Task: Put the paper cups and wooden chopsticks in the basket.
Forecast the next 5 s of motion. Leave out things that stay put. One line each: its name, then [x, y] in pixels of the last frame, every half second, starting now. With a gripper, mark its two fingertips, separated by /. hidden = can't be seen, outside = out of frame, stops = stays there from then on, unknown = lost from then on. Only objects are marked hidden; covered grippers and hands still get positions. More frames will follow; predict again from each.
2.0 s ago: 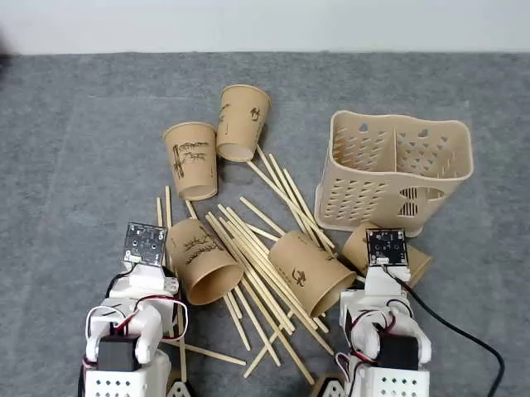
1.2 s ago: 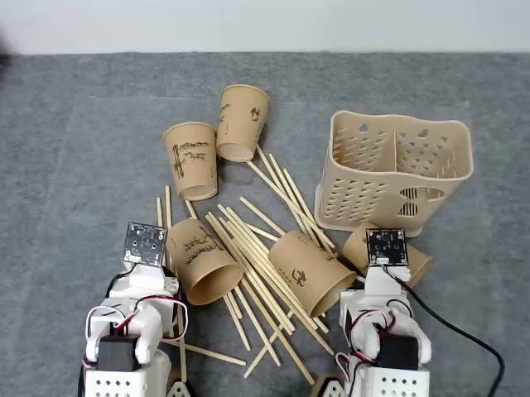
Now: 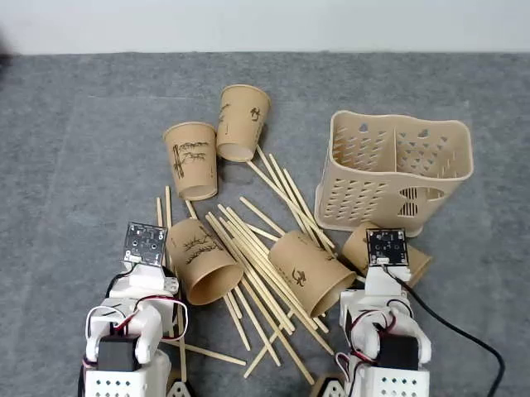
brown paper cup: [386, 257] [386, 257] [385, 257] [384, 255] [382, 254] [399, 248] [444, 236] [479, 217] [472, 167] [455, 150] [444, 151]
right gripper: [379, 285]/[387, 285] [385, 266]/[396, 268] [388, 262]/[402, 267] [388, 260]/[406, 270] [389, 259]/[409, 273] [397, 252]/[418, 267] [416, 238]/[433, 249] [431, 216]/[444, 223] [426, 166]/[439, 170] [415, 152]/[427, 152] [411, 151]/[424, 150]

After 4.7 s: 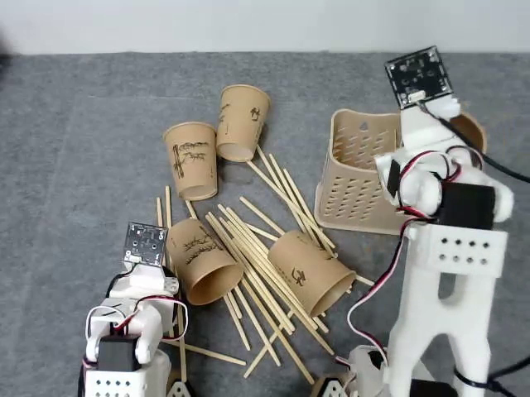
brown paper cup: [446, 151] [442, 151] [439, 151] [431, 157] stops
brown paper cup: [204, 261] [204, 261] [204, 261] [204, 261] [204, 261] [204, 261] [204, 246] [204, 221] [204, 196] [262, 148] [358, 95]
left gripper: [142, 285]/[149, 286] [142, 285]/[149, 286] [142, 285]/[149, 286] [141, 283]/[148, 284] [139, 260]/[159, 278] [158, 252]/[186, 284] [170, 239]/[194, 267] [171, 212]/[188, 232] [172, 186]/[183, 196] [223, 130]/[232, 135] [312, 67]/[321, 70]
right gripper: [408, 156]/[421, 155] [413, 147]/[426, 147] [418, 139]/[432, 139] [407, 148]/[433, 143] [405, 199]/[430, 193] [393, 242]/[414, 236] [387, 259]/[405, 254] [386, 266]/[403, 262] [385, 273]/[401, 270] stops

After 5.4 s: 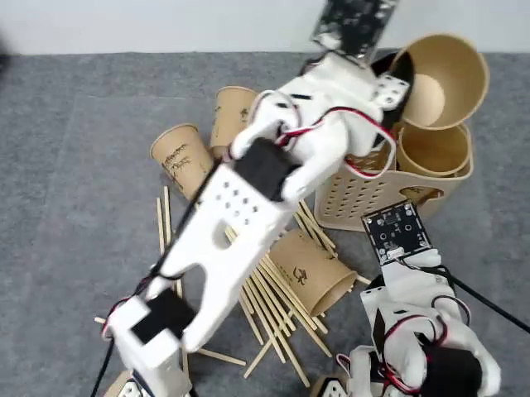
brown paper cup: [439, 84] [449, 121] [438, 143] [435, 146] stops
brown paper cup: [312, 272] [312, 272] [312, 272] [312, 272] [312, 272] [312, 272] [312, 272] [299, 260] [287, 247] [340, 215] [394, 183]
brown paper cup: [186, 162] [186, 162] [186, 162] [186, 162] [186, 162] [186, 162] [186, 162] [183, 165] [179, 167] stops
bunch of wooden chopsticks: [262, 280] [262, 280] [262, 280] [262, 280] [262, 280] [262, 280] [262, 280] [254, 283] [247, 287] stops
left gripper: [398, 54]/[408, 58] [417, 93]/[426, 98] [409, 70]/[453, 87] [282, 41]/[308, 51] [193, 58]/[205, 62] [150, 106]/[161, 109] [106, 153]/[116, 155] [107, 153]/[117, 155] [108, 154]/[118, 156] [109, 155]/[119, 157] [110, 157]/[120, 159]
right gripper: [383, 278]/[399, 274] [383, 278]/[399, 274] [383, 278]/[399, 274] [383, 278]/[399, 274] [369, 282]/[385, 275] [347, 289]/[362, 276] [325, 296]/[340, 277] [322, 279]/[333, 265] [319, 261]/[327, 252] [370, 233]/[379, 226] [421, 204]/[431, 199]

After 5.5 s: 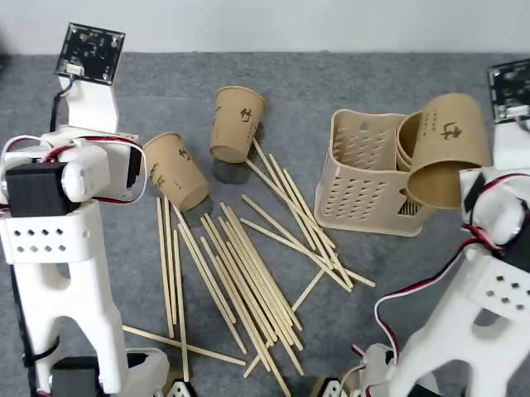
brown paper cup: [448, 151] [447, 144] [446, 136] [442, 138] [437, 142] stops
brown paper cup: [175, 171] [175, 171] [175, 171] [175, 171] [175, 171] [176, 171] [178, 169] [180, 168] [189, 183] [207, 217] [207, 217]
left gripper: [112, 159]/[122, 160] [112, 159]/[122, 160] [112, 159]/[122, 160] [119, 151]/[139, 153] [129, 141]/[160, 143] [142, 141]/[173, 141] [159, 147]/[181, 145] [176, 153]/[189, 148] [189, 173]/[198, 168] [203, 209]/[211, 206] [184, 190]/[195, 189]
right gripper: [472, 175]/[483, 172] [465, 156]/[476, 152] [457, 136]/[468, 131] [456, 126]/[474, 123] [457, 119]/[482, 118] [452, 130]/[479, 130] [444, 155]/[468, 153] [436, 179]/[458, 176] [432, 189]/[454, 185] stops

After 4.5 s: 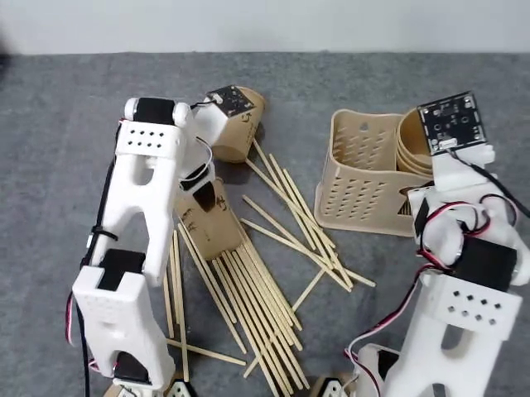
brown paper cup: [207, 217] [207, 217] [207, 217] [207, 217] [207, 217] [207, 215] [208, 215] [239, 195] [315, 144] [390, 93] [439, 93]
left gripper: [203, 209]/[211, 206] [184, 190]/[195, 189] [114, 136]/[124, 133] [63, 137]/[73, 136] [55, 140]/[65, 139] [55, 140]/[65, 139] [57, 143]/[67, 143] stops
right gripper: [432, 189]/[454, 185] [432, 189]/[454, 185] [341, 217]/[364, 205] [225, 235]/[252, 213] [190, 241]/[228, 211] [190, 237]/[231, 209] [189, 231]/[228, 208] [218, 212]/[258, 192] [291, 173]/[336, 155] [363, 133]/[414, 118] [404, 121]/[465, 116]

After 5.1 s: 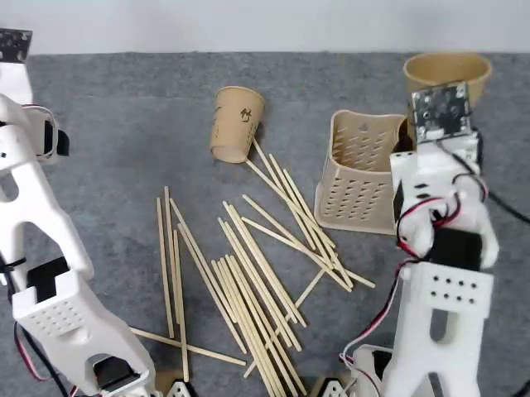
brown paper cup: [435, 143] [437, 146] [440, 154] [433, 149] stops
brown paper cup: [446, 99] [448, 112] [448, 122] [428, 114] [428, 114] [427, 114] [435, 139] [435, 145] stops
left gripper: [58, 146]/[68, 146] [58, 146]/[68, 146] [58, 146]/[68, 146] [58, 146]/[68, 146] [59, 146]/[69, 146] [62, 149]/[72, 149] [63, 149]/[73, 149] [93, 136]/[103, 136] [173, 131]/[196, 136] [204, 137]/[238, 144] [212, 142]/[256, 151]
right gripper: [407, 122]/[472, 121] [408, 142]/[500, 137] [419, 157]/[513, 153] [402, 147]/[492, 141] [410, 137]/[459, 143] [440, 160]/[455, 161] [454, 168]/[468, 168] [433, 179]/[447, 179] [385, 213]/[396, 212] [368, 227]/[379, 225] [363, 232]/[373, 230]

